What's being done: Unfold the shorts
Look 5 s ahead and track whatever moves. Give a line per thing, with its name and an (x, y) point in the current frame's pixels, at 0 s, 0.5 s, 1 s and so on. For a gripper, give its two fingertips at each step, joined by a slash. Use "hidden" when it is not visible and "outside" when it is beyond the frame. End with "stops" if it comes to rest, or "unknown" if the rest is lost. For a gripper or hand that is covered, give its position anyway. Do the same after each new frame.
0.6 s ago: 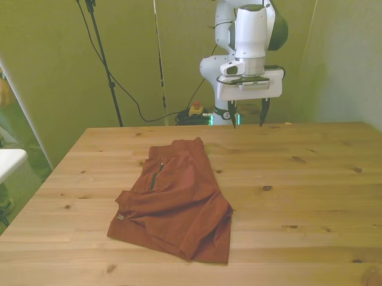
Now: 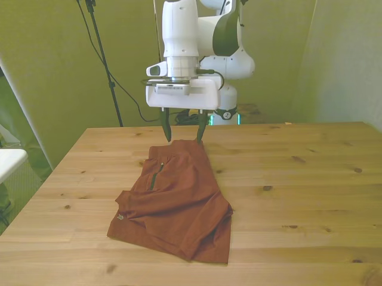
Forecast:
rust-red shorts: (177, 207) (177, 207) (177, 207) (177, 207) (177, 207) (177, 206) (178, 206) (183, 205) (205, 201) (216, 206) (218, 207)
gripper: (185, 125)/(212, 126) (141, 154)/(165, 160) (124, 185)/(139, 195) (123, 196)/(136, 208) (125, 201)/(133, 208) (127, 203)/(130, 205) (142, 176)/(142, 176) (204, 142)/(204, 142) (306, 159)/(306, 159) (326, 187)/(327, 187) (287, 154)/(303, 156)

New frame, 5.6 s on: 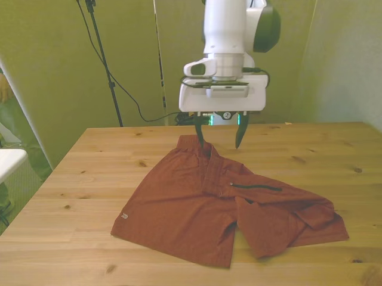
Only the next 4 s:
rust-red shorts: (218, 207) (218, 207) (218, 207) (219, 207) (220, 207) (220, 207) (220, 206) (223, 203) (228, 199)
gripper: (206, 145)/(237, 145) (193, 175)/(220, 166) (193, 188)/(218, 174) (200, 196)/(224, 181) (204, 193)/(221, 182) (207, 188)/(213, 185) (207, 178)/(207, 178) (238, 144)/(238, 144) (265, 138)/(265, 138)

